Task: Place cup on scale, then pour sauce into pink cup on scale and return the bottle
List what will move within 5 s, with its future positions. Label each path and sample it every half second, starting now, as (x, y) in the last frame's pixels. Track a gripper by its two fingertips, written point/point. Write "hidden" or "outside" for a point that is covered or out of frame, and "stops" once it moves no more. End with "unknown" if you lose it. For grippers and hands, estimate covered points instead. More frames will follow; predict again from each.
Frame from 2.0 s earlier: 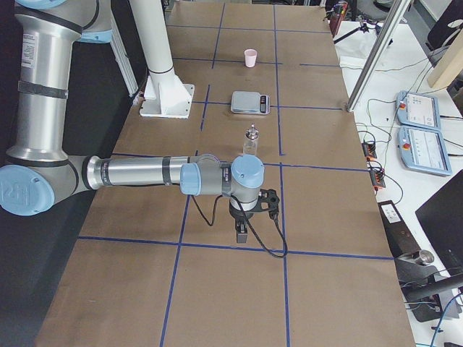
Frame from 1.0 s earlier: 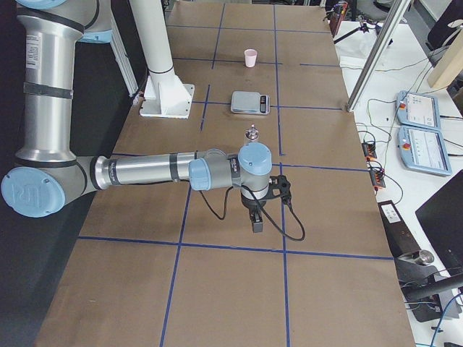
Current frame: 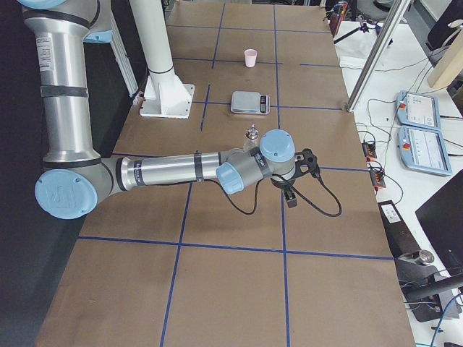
pink cup: (250, 58) (250, 58) (250, 58) (250, 58) (250, 58) (250, 58) (251, 58) (251, 63) (253, 73) (254, 84) (251, 88)
robot's left gripper: outside (271, 13)/(265, 14) (262, 32)/(258, 34) (256, 44)/(254, 48) (253, 49)/(251, 53) (251, 53)/(249, 56) (251, 56)/(251, 56) (255, 59)/(255, 59) (262, 67)/(262, 67) (255, 79)/(255, 79) (250, 86)/(250, 87)
robot's right gripper: (281, 179)/(290, 202) (280, 177)/(288, 199) (278, 178)/(286, 200) (277, 179)/(284, 202) (275, 181)/(282, 203) stops

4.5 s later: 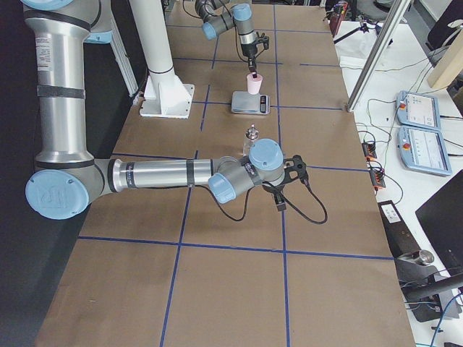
pink cup: (254, 84) (251, 88) (249, 91) (248, 93) hidden hidden hidden (248, 93) stops
robot's left gripper: (256, 79)/(256, 79) (250, 86)/(250, 86) (250, 87)/(250, 88) (251, 83)/(250, 87) (264, 55)/(261, 64) (284, 19)/(277, 28) outside outside stops
robot's right gripper: (273, 182)/(280, 205) (273, 182)/(280, 205) (273, 182)/(280, 205) (273, 182)/(280, 205) (274, 179)/(281, 202) (274, 163)/(279, 185) (264, 131)/(266, 151) (245, 111)/(244, 128) (234, 118)/(233, 133) (239, 135)/(239, 150) (246, 139)/(247, 153)

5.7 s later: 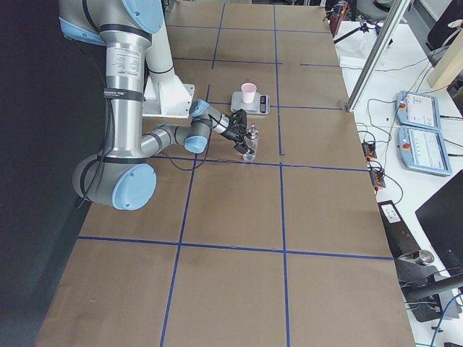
clear glass sauce bottle: (250, 144) (252, 144) (253, 145) (254, 140) (255, 133) (258, 128) (259, 119) (261, 111) (263, 103) (263, 98) (263, 95)
robot's right gripper: (252, 138)/(253, 152) (254, 137)/(255, 152) (258, 140)/(259, 151) (259, 135)/(261, 144) (257, 125)/(262, 132) (260, 120)/(266, 126) (265, 113)/(273, 115) (264, 102)/(272, 97) (261, 103)/(268, 94) (260, 101)/(267, 91) (262, 98)/(268, 87)

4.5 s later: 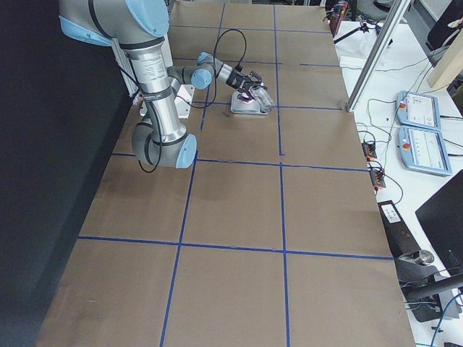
clear glass sauce bottle: (263, 98) (263, 95) (264, 93) (264, 93) (264, 92) (264, 92) (261, 92) (257, 92) (254, 99) (253, 112) (252, 125)
robot's right gripper: (260, 102)/(267, 91) (262, 98)/(268, 87) (262, 98)/(269, 86) (262, 98)/(269, 86) (262, 98)/(269, 86) (263, 97)/(269, 86) (262, 95)/(269, 84) (259, 93)/(266, 86) (254, 90)/(261, 90) (254, 95)/(258, 102) (255, 113)/(259, 122)

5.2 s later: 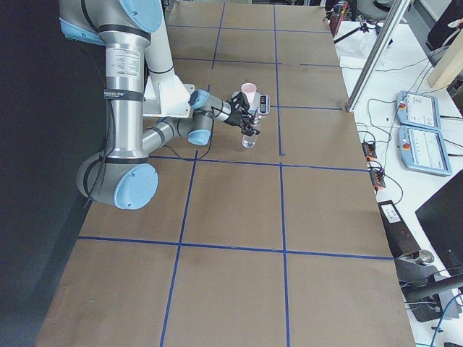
clear glass sauce bottle: (251, 131) (253, 137) (254, 141) stops
robot's right gripper: (255, 123)/(259, 132) (257, 133)/(260, 143) (258, 134)/(261, 144) (257, 135)/(260, 145) (256, 138)/(259, 148) (255, 138)/(259, 149) (254, 136)/(259, 149) (251, 136)/(256, 150) (243, 139)/(248, 153) (236, 148)/(242, 163) (246, 160)/(252, 175)

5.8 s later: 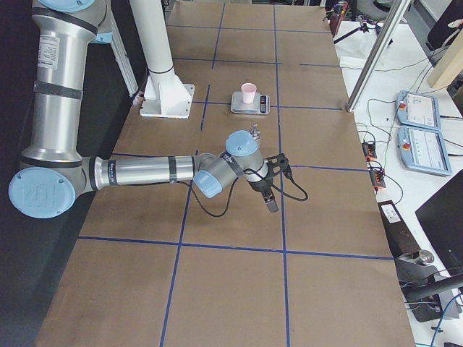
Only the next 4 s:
robot's right gripper: (269, 189)/(276, 209) (265, 204)/(271, 227) (245, 215)/(246, 239) (241, 217)/(242, 242) (237, 221)/(238, 246) (233, 226)/(232, 251) stops

